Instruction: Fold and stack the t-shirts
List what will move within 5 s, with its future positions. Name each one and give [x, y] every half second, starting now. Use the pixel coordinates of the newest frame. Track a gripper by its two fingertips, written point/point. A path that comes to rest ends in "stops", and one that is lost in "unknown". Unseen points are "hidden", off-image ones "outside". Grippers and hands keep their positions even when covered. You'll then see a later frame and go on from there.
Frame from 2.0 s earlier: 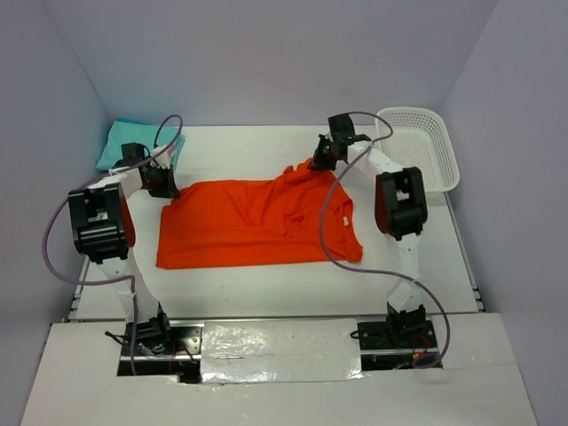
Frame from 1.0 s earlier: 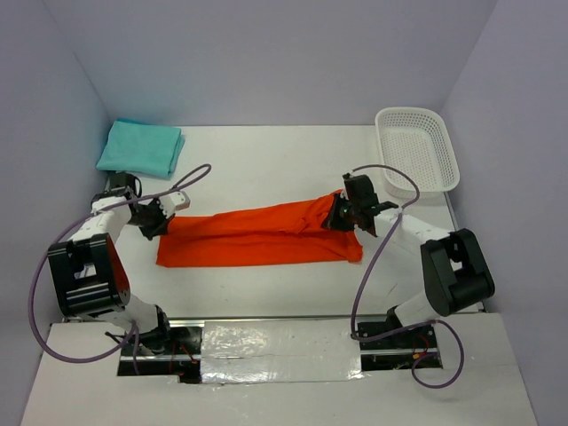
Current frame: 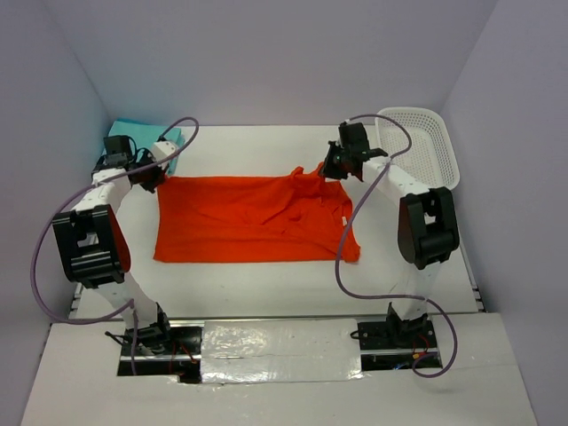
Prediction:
orange t-shirt: [258, 218] [261, 231] stops
robot's left gripper: [164, 180]/[164, 180] [172, 225]/[172, 225] [164, 218]/[167, 225] [241, 166]/[243, 172] [303, 210]/[307, 224] [305, 218]/[305, 218] [296, 233]/[296, 233] [291, 241]/[291, 241] [287, 241]/[287, 241] [285, 242]/[285, 242] [287, 226]/[282, 238]
robot's right gripper: [319, 174]/[319, 174] [321, 213]/[321, 213] [316, 227]/[327, 230] [325, 211]/[336, 214] [323, 217]/[334, 222] [326, 219]/[326, 220] [327, 226]/[327, 226] [328, 232]/[334, 233] [325, 227]/[327, 228] [317, 240]/[317, 240] [325, 241]/[325, 241]

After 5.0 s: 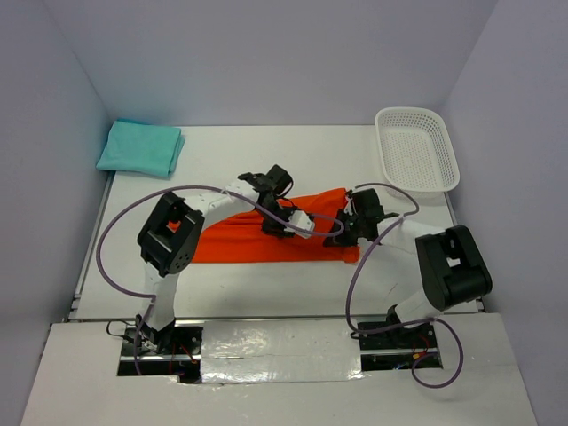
orange t-shirt: [262, 231] [262, 231] [261, 231] [254, 218] [259, 198] [261, 197] [261, 197] [261, 197] [263, 197] [276, 206] [286, 214]
robot's left gripper: [286, 229]/[282, 239] [228, 179]/[234, 188] [139, 201]/[158, 207] [137, 207]/[154, 211] [154, 206]/[168, 212] [145, 208]/[161, 213] [130, 206]/[150, 212] [131, 206]/[150, 213] [135, 199]/[153, 206] [178, 194]/[189, 206] [219, 232]/[213, 250]
robot's right gripper: [324, 242]/[324, 242] [333, 236]/[351, 244] [335, 245]/[347, 253] [338, 222]/[338, 222] [330, 157]/[349, 166] [321, 149]/[348, 158] [223, 266]/[241, 274] [200, 263]/[211, 279] [212, 260]/[212, 260] [267, 280]/[267, 280] [300, 290]/[312, 299]

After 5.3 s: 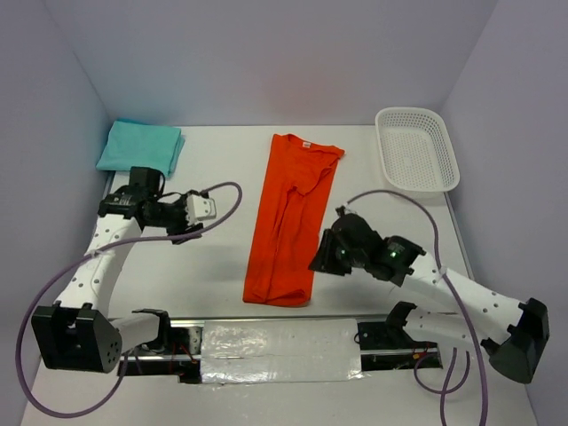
orange t-shirt: [291, 218] [291, 218] [291, 218] [292, 219] [297, 222] [298, 224] [298, 225] [298, 225] [297, 229] [296, 231] [297, 218]
robot's left gripper: [200, 217]/[203, 236] [173, 197]/[188, 209] [170, 193]/[187, 204] [174, 198]/[191, 209] [203, 207]/[213, 224] [251, 260]/[241, 280] [276, 284]/[259, 301] [286, 290]/[268, 301] [265, 307]/[265, 307] [271, 309]/[261, 314] [268, 300]/[268, 300]
robot's right gripper: [309, 267]/[315, 269] [234, 276]/[234, 276] [244, 278]/[244, 278] [258, 285]/[258, 285] [278, 294]/[278, 294] [306, 301]/[306, 301] [309, 288]/[318, 291] [309, 293]/[326, 301] [323, 303]/[324, 303] [319, 304]/[326, 307] [325, 295]/[325, 295]

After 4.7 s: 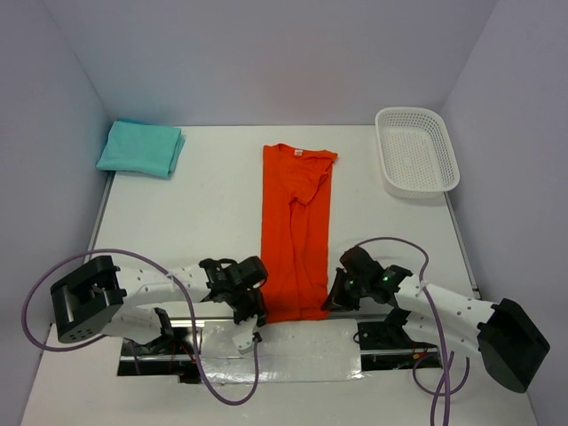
orange t-shirt: [296, 232] [297, 211] [297, 200] [297, 196] [296, 194] [296, 194] [297, 195] [297, 195] [299, 207] [291, 232] [290, 234]
robot's left gripper: [267, 315]/[264, 316] [271, 266]/[271, 266] [270, 194]/[270, 194] [269, 186]/[269, 186] [249, 153]/[257, 160] [267, 191]/[267, 212] [275, 232]/[264, 250] [271, 235]/[271, 236] [268, 232]/[268, 232] [267, 245]/[267, 245] [266, 205]/[266, 205]
robot's right gripper: [323, 308]/[323, 308] [326, 265]/[326, 265] [326, 190]/[326, 190] [324, 188]/[324, 188] [332, 172]/[341, 175] [314, 220]/[330, 226] [311, 235]/[325, 242] [318, 239]/[318, 239] [321, 243]/[321, 243] [328, 261]/[328, 261] [324, 216]/[324, 216]

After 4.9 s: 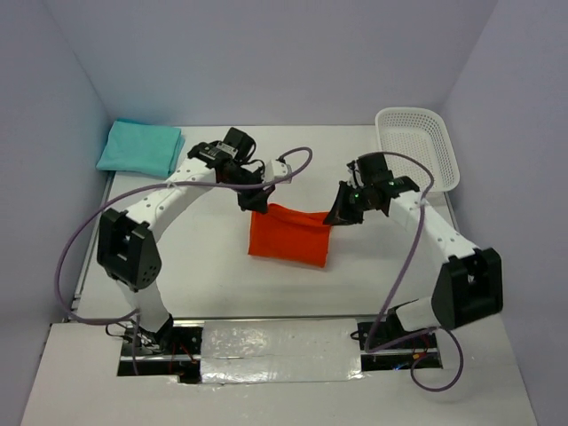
orange t-shirt: [290, 234] [290, 232] [290, 230] [289, 228] [289, 227] [289, 227] [290, 228] [262, 195] [203, 153] [154, 140] [135, 141]
robot's left gripper: [266, 211]/[266, 211] [263, 199]/[265, 204] [250, 171]/[253, 174] [261, 202]/[267, 205] [237, 175]/[257, 183] [242, 227]/[261, 231] [266, 230]/[280, 228] [258, 206]/[258, 206] [180, 147]/[180, 147] [130, 136]/[130, 136] [102, 135]/[128, 145]
robot's right gripper: [326, 223]/[326, 223] [318, 211]/[328, 215] [326, 201]/[326, 201] [319, 215]/[319, 215] [321, 198]/[336, 204] [320, 232]/[337, 239] [310, 233]/[324, 240] [313, 233]/[328, 239] [319, 229]/[335, 233] [318, 232]/[334, 235] [309, 223]/[325, 225]

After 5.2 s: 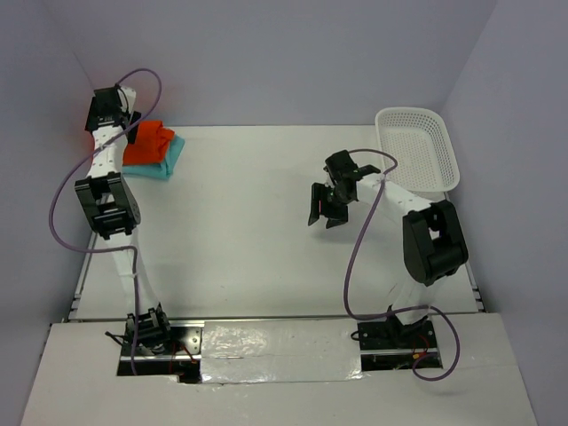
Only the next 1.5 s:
robot's left gripper: [95, 128]/[123, 136] [163, 132]/[183, 140] [157, 227]/[182, 242] [142, 258]/[166, 275]
robot's right gripper: [309, 224]/[326, 226] [314, 218]/[331, 221] [339, 230]/[356, 236] [340, 245]/[357, 250]

